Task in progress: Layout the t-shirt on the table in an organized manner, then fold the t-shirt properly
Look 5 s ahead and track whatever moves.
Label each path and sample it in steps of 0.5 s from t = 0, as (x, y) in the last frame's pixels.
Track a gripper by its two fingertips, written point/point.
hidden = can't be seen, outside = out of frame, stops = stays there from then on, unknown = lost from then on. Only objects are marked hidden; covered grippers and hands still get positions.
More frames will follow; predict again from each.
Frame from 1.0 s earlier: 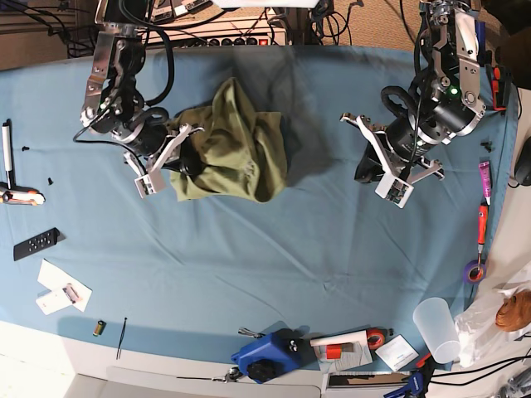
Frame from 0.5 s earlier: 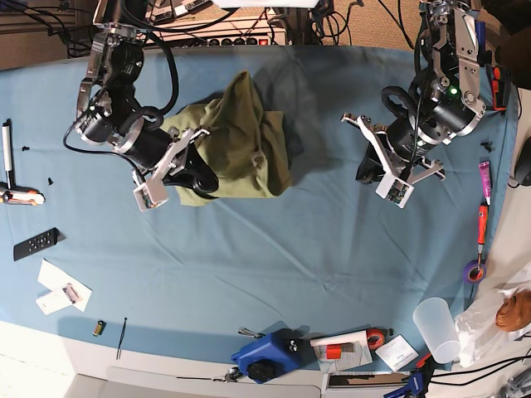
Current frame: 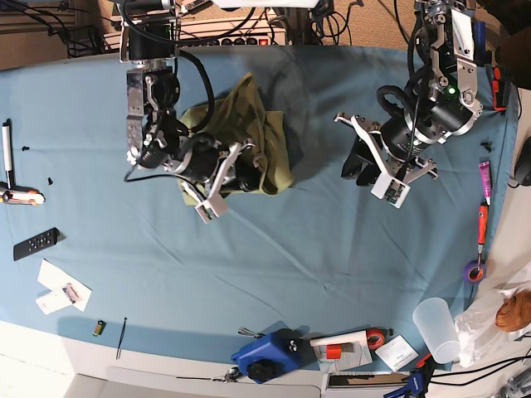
olive green t-shirt: (236, 148) (232, 150) (228, 151) (227, 150) (223, 153) (229, 157) (235, 167) (226, 179) (214, 188) (212, 190) (219, 193)
robot's left gripper: (359, 186)/(346, 180) (341, 169)/(315, 152) (277, 141)/(252, 129) (284, 137)/(258, 131) (274, 136)/(260, 134) (272, 151)/(268, 150) (288, 192)/(284, 190) (261, 206)/(258, 204) (235, 235)/(232, 231) (218, 240)/(208, 224) (293, 309)/(276, 298)
robot's right gripper: (259, 176)/(259, 176) (198, 236)/(198, 236) (119, 198)/(119, 198) (117, 167)/(116, 167) (119, 159)/(118, 159) (135, 136)/(135, 136) (162, 130)/(162, 130) (221, 115)/(221, 116) (225, 114)/(225, 114) (226, 116)/(225, 116) (228, 161)/(228, 161)

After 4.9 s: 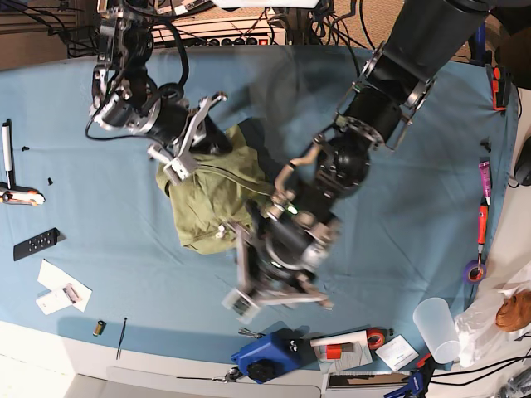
robot's left gripper: (271, 301)/(255, 288) (370, 305)/(352, 298) (422, 256)/(404, 251) (453, 219)/(436, 217) (472, 192)/(471, 192) (494, 192)/(493, 192) (483, 128)/(482, 128) (475, 53)/(474, 53) (460, 13)/(459, 13) outside outside
robot's right gripper: (229, 142)/(229, 143) (214, 200)/(214, 200) (221, 210)/(221, 210) (192, 236)/(192, 237) (184, 241)/(184, 242) (175, 176)/(174, 177) (156, 98)/(155, 98) (158, 27)/(158, 27) outside outside outside

